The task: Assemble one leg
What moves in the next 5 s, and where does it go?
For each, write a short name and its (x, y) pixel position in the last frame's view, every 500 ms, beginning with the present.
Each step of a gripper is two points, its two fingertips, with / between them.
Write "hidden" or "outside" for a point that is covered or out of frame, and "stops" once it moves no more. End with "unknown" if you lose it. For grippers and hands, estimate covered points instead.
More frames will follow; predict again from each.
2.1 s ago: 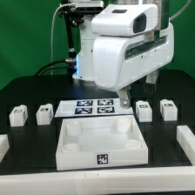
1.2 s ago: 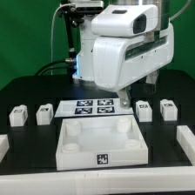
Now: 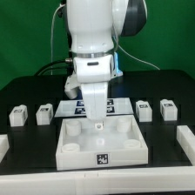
white square tabletop: (101, 141) (101, 141) (98, 140) (100, 141) (117, 146) (140, 151) (144, 153) stops
gripper: (98, 127)/(98, 114) (97, 128)/(97, 120) (97, 125)/(97, 124) (97, 125)/(97, 124) (113, 129)/(113, 128) (137, 134)/(136, 133) (137, 135)/(136, 134) (137, 138)/(135, 131) (137, 141)/(134, 128) (139, 133)/(138, 121) (157, 109)/(166, 100)

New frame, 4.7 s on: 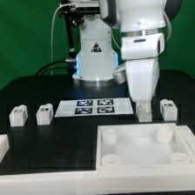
white table leg with tags: (169, 110) (169, 110) (169, 110) (169, 110) (169, 110) (169, 110) (169, 110) (170, 110) (173, 109) (174, 109) (170, 100)
gripper: (145, 117)/(148, 107) (156, 109)/(169, 100) (160, 106)/(186, 100) (159, 107)/(188, 103) (162, 105)/(191, 104) (159, 106)/(187, 105) (163, 105)/(190, 106) (162, 109)/(189, 110) (169, 110)/(181, 110) (169, 110)/(181, 110) (162, 99)/(175, 99)

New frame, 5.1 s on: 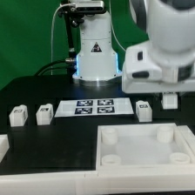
white table leg with tags: (169, 98) (169, 77) (184, 69) (188, 69) (181, 71) (175, 73) (177, 78) (181, 96) (181, 108) (181, 120) (181, 130)
gripper: (163, 96)/(177, 96) (161, 74)/(176, 72) (177, 67)/(192, 63) (177, 67)/(192, 63) (177, 67)/(192, 63) (166, 68)/(183, 65) (167, 71)/(184, 68) (175, 97)/(193, 95) (175, 99)/(193, 97) (171, 116)/(189, 114) (174, 129)/(191, 126)

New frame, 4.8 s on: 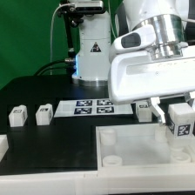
white table leg with tags: (180, 128) (182, 132) (185, 137) (183, 138) (184, 138) (184, 138) (184, 138) (184, 138) (184, 138) (184, 137) (185, 137)
gripper: (170, 124)/(188, 121) (178, 132)/(193, 129) (176, 135)/(193, 132) (170, 137)/outside (165, 138)/outside (167, 121)/outside (172, 119)/outside (168, 126)/outside (167, 130)/outside (176, 127)/outside (177, 123)/(193, 127)

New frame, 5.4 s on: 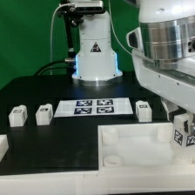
gripper: (178, 123)/(190, 130) (173, 126)/(193, 137) (178, 123)/outside (169, 131)/outside (167, 134)/outside (177, 131)/outside (182, 130)/(193, 136) (180, 128)/outside (168, 131)/outside (163, 136)/outside (173, 134)/(192, 133)

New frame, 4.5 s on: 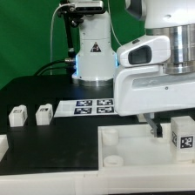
gripper: (163, 136)/outside (173, 134)/(192, 133) (174, 131)/(186, 137) (174, 129)/(184, 139) (167, 132)/outside (165, 136)/outside (176, 134)/outside (180, 133)/(189, 140) (181, 132)/(189, 141) (169, 132)/outside (162, 136)/outside

